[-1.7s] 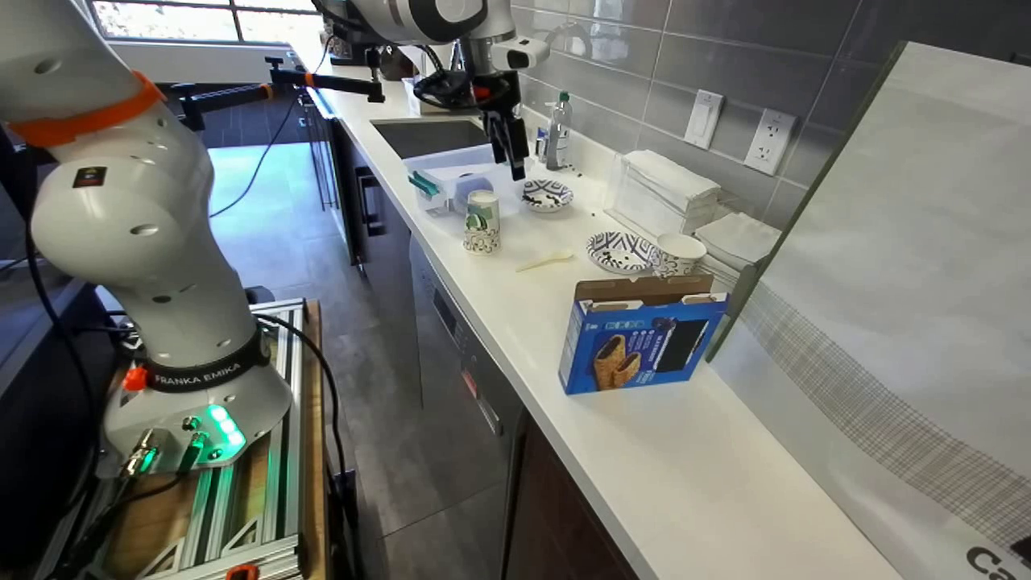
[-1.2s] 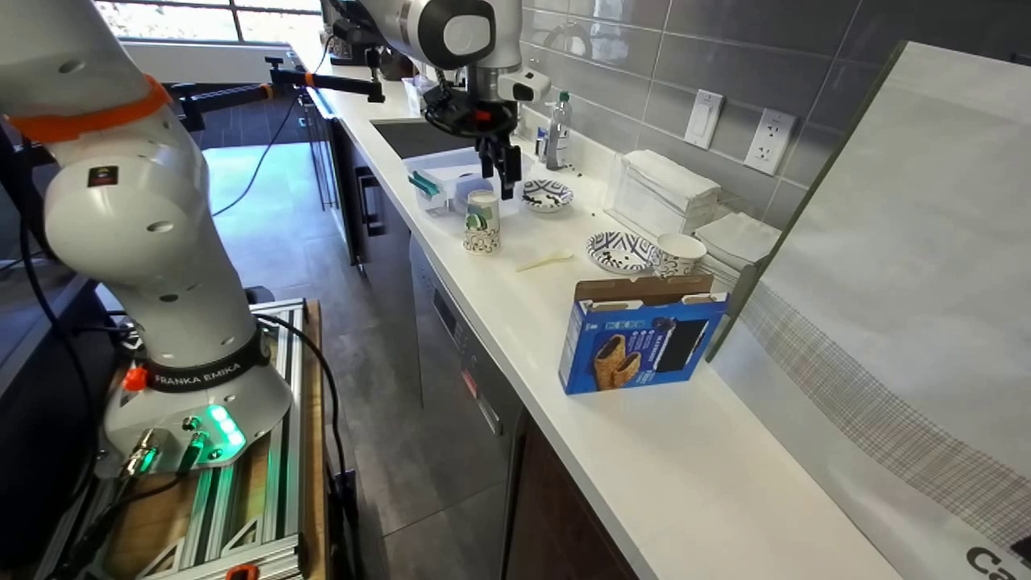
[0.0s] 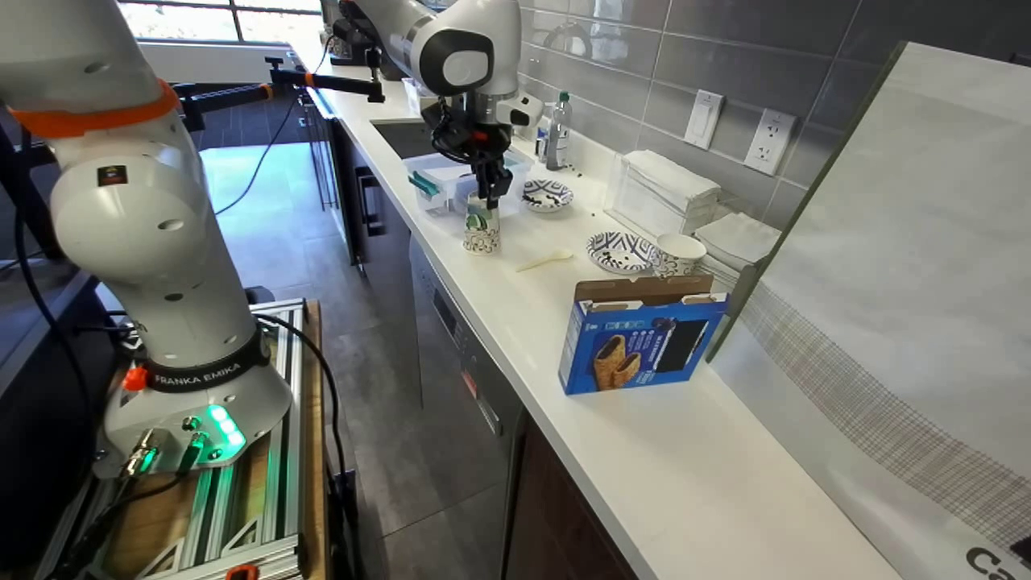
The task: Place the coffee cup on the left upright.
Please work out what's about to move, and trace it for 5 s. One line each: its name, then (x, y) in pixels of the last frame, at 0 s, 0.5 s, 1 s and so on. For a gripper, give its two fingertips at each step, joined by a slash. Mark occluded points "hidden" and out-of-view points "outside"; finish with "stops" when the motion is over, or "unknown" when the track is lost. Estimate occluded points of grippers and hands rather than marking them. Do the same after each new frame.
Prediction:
patterned paper coffee cup: (482, 222) (485, 212) (521, 204) (554, 216) (598, 246) (593, 278) (590, 286) (589, 289) (595, 286) (603, 281) (608, 278)
gripper: (493, 208)/(484, 198) (495, 200)/(494, 199) (531, 183)/(531, 183) (554, 186)/(554, 186) (589, 209)/(589, 210) (582, 248)/(582, 249) (582, 239)/(570, 249) (579, 223)/(558, 225) (583, 248)/(563, 231) (599, 249)/(573, 218) (603, 249)/(575, 217)

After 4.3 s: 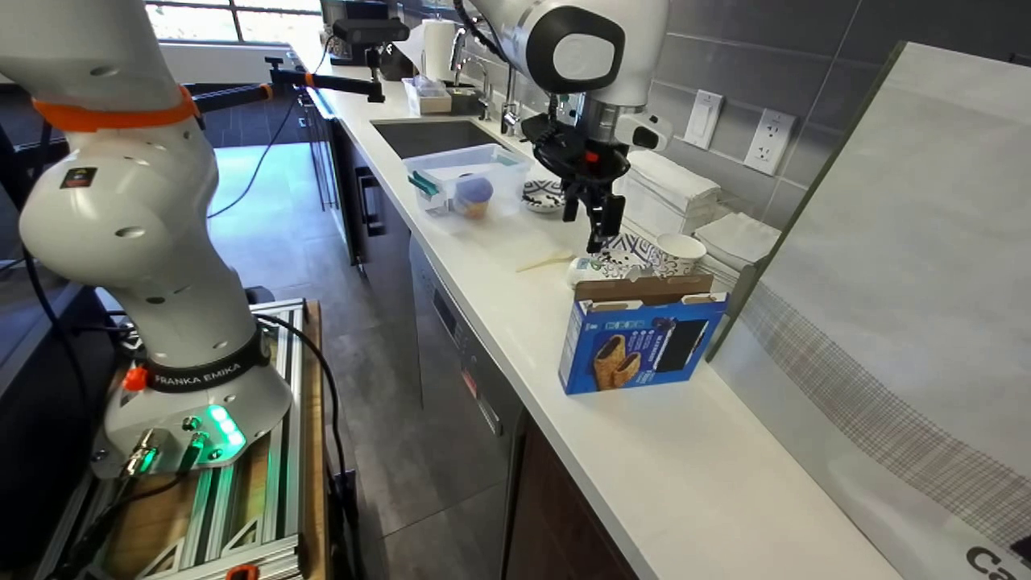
patterned paper coffee cup: (601, 282) (606, 279) (609, 277) (610, 275) (611, 274) (607, 275) (601, 270) (606, 258) (601, 224) (570, 190) (550, 192)
gripper: (593, 252)/(569, 224) (600, 249)/(574, 217) (616, 258)/(581, 229) (632, 275)/(593, 245) (638, 281)/(602, 249) (636, 278)/(602, 247) (616, 267)/(599, 251) (610, 244)/(608, 242) (598, 213)/(596, 211) (561, 174)/(558, 173) (535, 184)/(532, 184)

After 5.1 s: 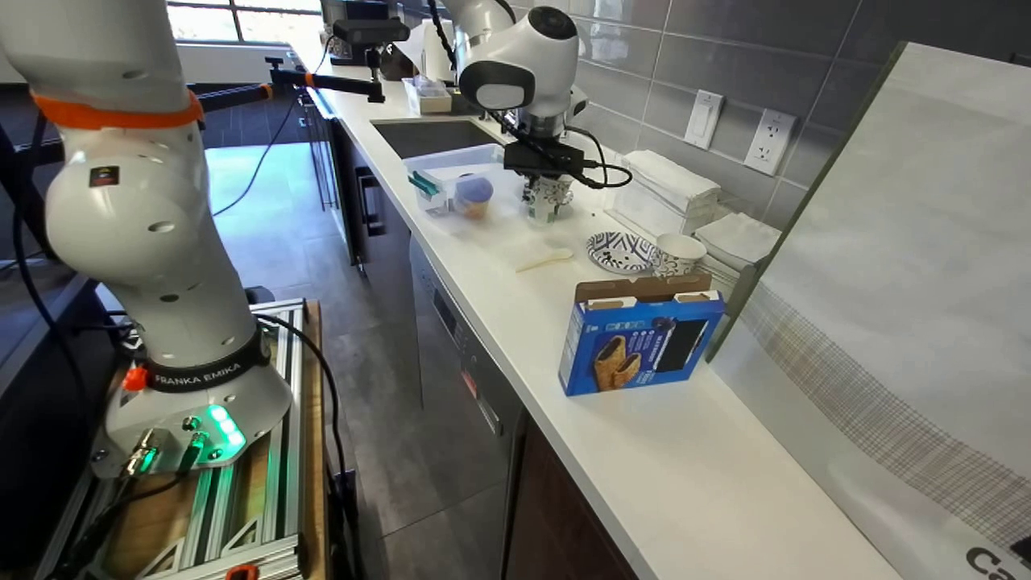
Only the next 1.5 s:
gripper: (534, 186)/(532, 186) (538, 201)/(528, 201) (552, 182)/(519, 183) (573, 154)/(528, 151)

